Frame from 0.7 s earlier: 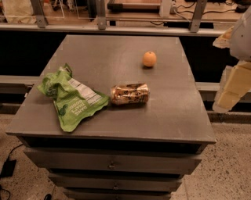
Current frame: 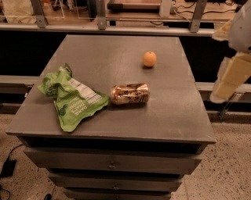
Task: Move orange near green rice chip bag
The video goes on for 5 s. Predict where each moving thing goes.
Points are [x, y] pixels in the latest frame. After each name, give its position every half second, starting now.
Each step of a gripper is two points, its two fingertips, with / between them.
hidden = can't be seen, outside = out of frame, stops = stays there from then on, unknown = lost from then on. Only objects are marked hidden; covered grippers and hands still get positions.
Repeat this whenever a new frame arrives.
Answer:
robot gripper: [215, 100]/[214, 36] [203, 69]/[212, 10] [193, 53]/[207, 1] [183, 45]/[200, 0] [173, 36]/[193, 0] [156, 27]/[181, 0] [151, 33]/[176, 5] [148, 47]/[174, 17] [143, 58]/[170, 31] [140, 64]/[166, 38] [138, 68]/[162, 43]

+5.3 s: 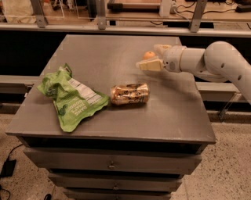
orange fruit: [149, 59] [149, 58] [148, 54] [135, 53] [120, 54] [111, 67] [105, 73] [102, 75] [100, 76] [98, 75] [97, 75]
robot gripper: [138, 65]/[155, 47] [141, 58]/[150, 47] [142, 52]/[148, 43] [128, 50]/[134, 41] [112, 52]/[117, 42] [102, 65]/[106, 55] [96, 72]/[99, 61] [93, 75]/[95, 64] [91, 75]/[94, 65] [90, 75]/[93, 64] [89, 78]/[94, 60]

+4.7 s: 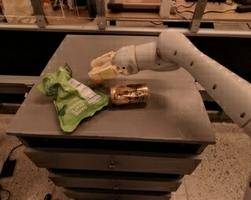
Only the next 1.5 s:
robot gripper: [90, 74]/[92, 64] [89, 80]/[95, 57] [93, 82]/[99, 50] [97, 83]/[103, 45]

